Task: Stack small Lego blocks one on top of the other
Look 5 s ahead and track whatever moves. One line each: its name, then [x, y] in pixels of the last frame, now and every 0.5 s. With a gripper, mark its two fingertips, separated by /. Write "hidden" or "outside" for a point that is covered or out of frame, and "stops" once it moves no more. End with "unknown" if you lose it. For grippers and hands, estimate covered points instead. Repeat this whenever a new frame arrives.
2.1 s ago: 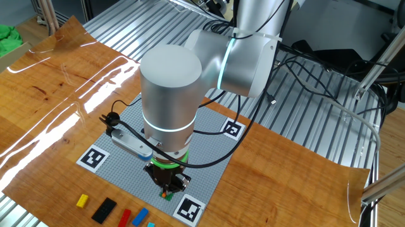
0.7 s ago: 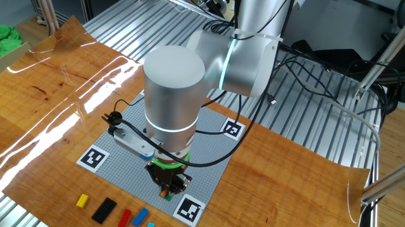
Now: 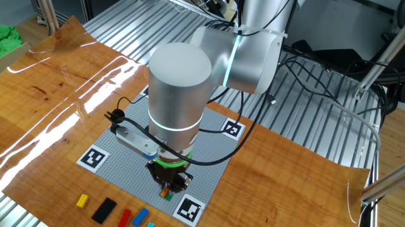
black two-finger gripper: [161, 187]/[173, 192] [158, 185]/[169, 190] [158, 183]/[168, 188] [159, 182]/[168, 188] [161, 182]/[169, 188] [162, 182]/[169, 189] [163, 182]/[167, 191] [163, 183]/[164, 191] [163, 183]/[161, 191] [162, 184]/[159, 192] [161, 185]/[158, 193]

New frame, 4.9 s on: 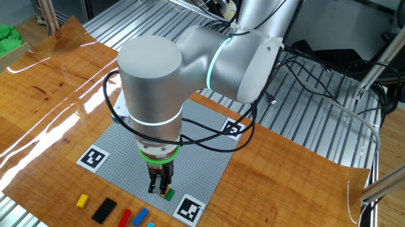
black two-finger gripper: [161, 185]/[158, 193] [160, 186]/[157, 194] [160, 187]/[157, 195] [163, 188]/[160, 196] [165, 188]/[163, 196] [167, 187]/[166, 195] [168, 186]/[168, 194] [168, 184]/[168, 192] [169, 183]/[170, 191] [169, 181]/[172, 189] [168, 180]/[175, 189]

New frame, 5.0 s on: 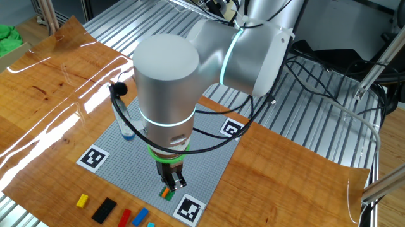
black two-finger gripper: [168, 180]/[175, 189] [166, 185]/[175, 192] [161, 188]/[171, 194] [152, 196]/[163, 202] [144, 204]/[154, 210] [141, 206]/[152, 212] [138, 209]/[149, 214] [136, 211]/[147, 216] stops

